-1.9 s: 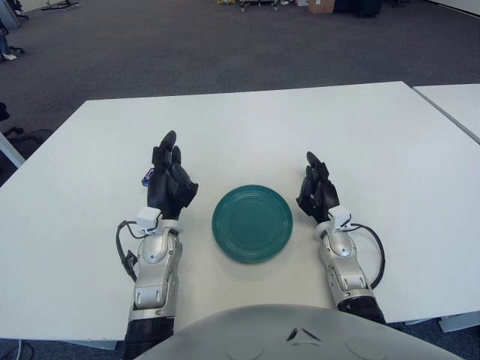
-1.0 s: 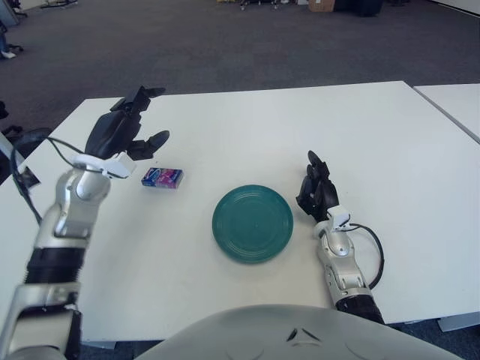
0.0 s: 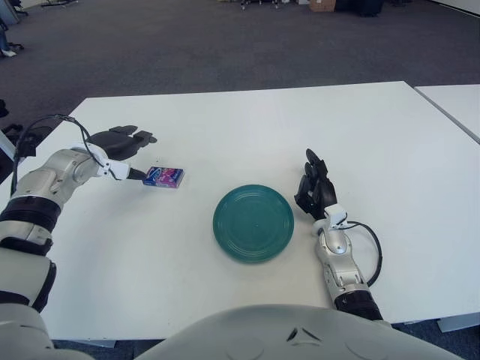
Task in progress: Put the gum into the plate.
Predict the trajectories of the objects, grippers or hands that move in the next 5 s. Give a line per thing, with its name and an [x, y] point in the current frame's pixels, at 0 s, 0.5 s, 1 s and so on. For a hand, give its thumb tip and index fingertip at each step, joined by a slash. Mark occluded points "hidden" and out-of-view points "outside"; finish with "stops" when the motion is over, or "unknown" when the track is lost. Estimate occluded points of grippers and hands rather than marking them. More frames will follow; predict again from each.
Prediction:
blue and pink gum pack: [163, 178] [163, 178] [163, 178] [165, 178] [166, 178] [167, 176] hidden hidden hidden [134, 181] [134, 181]
left robot hand: [146, 177]/[157, 140] [153, 181]/[162, 146] [167, 187]/[174, 152] [178, 190]/[183, 157] [184, 191]/[188, 161] [180, 189]/[185, 164] [167, 187]/[175, 170] [156, 185]/[167, 175] [157, 184]/[167, 175] [154, 153]/[167, 147] [166, 144]/[179, 140]
right robot hand: [305, 175]/[307, 149] [305, 174]/[308, 148] [305, 173]/[307, 148] [306, 173]/[308, 148] [307, 172]/[309, 148] [308, 170]/[310, 147] [310, 164]/[312, 146] [313, 160]/[314, 146] stops

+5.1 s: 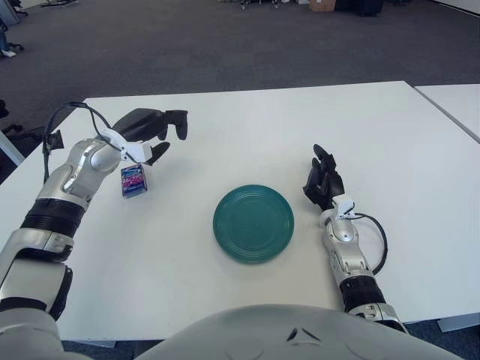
left robot hand: [169, 143]/[182, 139] [174, 150]/[187, 146] [168, 147]/[181, 144] [155, 151]/[162, 135] [138, 164]/[138, 129] [127, 177]/[121, 138] [132, 182]/[124, 147] [135, 188]/[124, 158] [140, 188]/[131, 159] [143, 190]/[135, 161] [145, 189]/[138, 160]

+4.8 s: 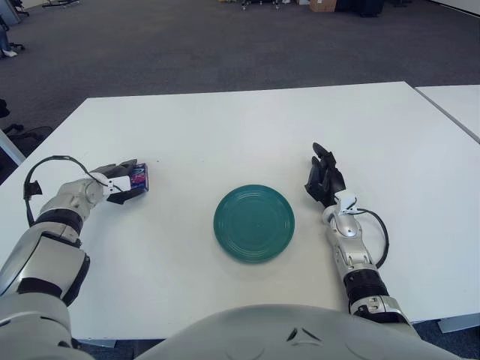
blue and pink gum pack: [137, 179] [138, 178] [138, 178] [139, 178] [137, 178] [132, 174] [133, 172] [134, 155] [138, 136] [157, 110] [200, 114]
left robot hand: [145, 190]/[137, 160] [146, 189]/[139, 160] [147, 189]/[139, 160] [148, 189]/[139, 160] [146, 193]/[137, 160] [139, 193]/[132, 155] [137, 191]/[135, 151] [136, 176]/[138, 133] [139, 159]/[143, 111] [160, 134]/[164, 81] [198, 140]/[211, 86]
right robot hand: [313, 157]/[314, 142] [315, 156]/[315, 142] [317, 156]/[318, 142] [319, 157]/[320, 142] [321, 157]/[323, 143] [325, 157]/[330, 142] [333, 159]/[340, 144] [336, 159]/[341, 146] [339, 159]/[342, 147] [340, 161]/[342, 148] [336, 162]/[338, 149]

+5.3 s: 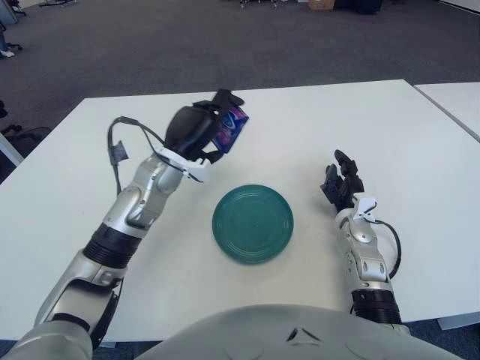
blue and pink gum pack: [229, 129] [268, 168] [267, 182] [259, 191] [251, 201] [253, 204] [254, 209] [252, 215] [250, 221] [248, 227] [248, 227]
left robot hand: [222, 154]/[244, 103] [251, 187]/[290, 148] [248, 197]/[293, 163] [242, 206]/[285, 175] [235, 214]/[277, 187] [235, 219]/[277, 187] [237, 230]/[275, 185] [235, 229]/[273, 180] [233, 228]/[270, 175] [231, 227]/[268, 170] [215, 204]/[235, 159]

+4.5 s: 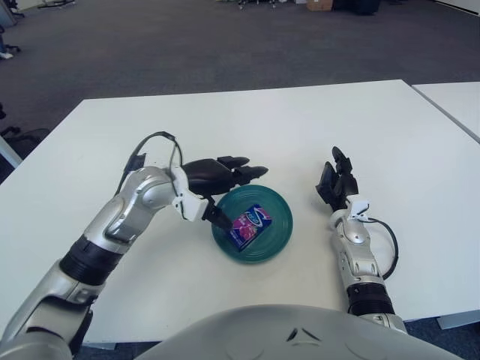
left robot hand: [231, 227]/[268, 170] [215, 204]/[235, 159] [199, 182]/[202, 148] [188, 168]/[176, 142] [195, 189]/[180, 160] [193, 193]/[180, 160] [170, 202]/[164, 171] [169, 207]/[165, 176] [170, 211]/[165, 179] [174, 212]/[168, 180] [180, 212]/[173, 179]
right robot hand: [328, 162]/[335, 147] [329, 162]/[336, 147] [329, 163]/[337, 148] [330, 163]/[337, 148] [330, 163]/[337, 148] [329, 160]/[336, 146] [329, 159]/[336, 144] [328, 159]/[335, 144] [323, 163]/[329, 146] [302, 179]/[303, 152] [293, 181]/[288, 152]

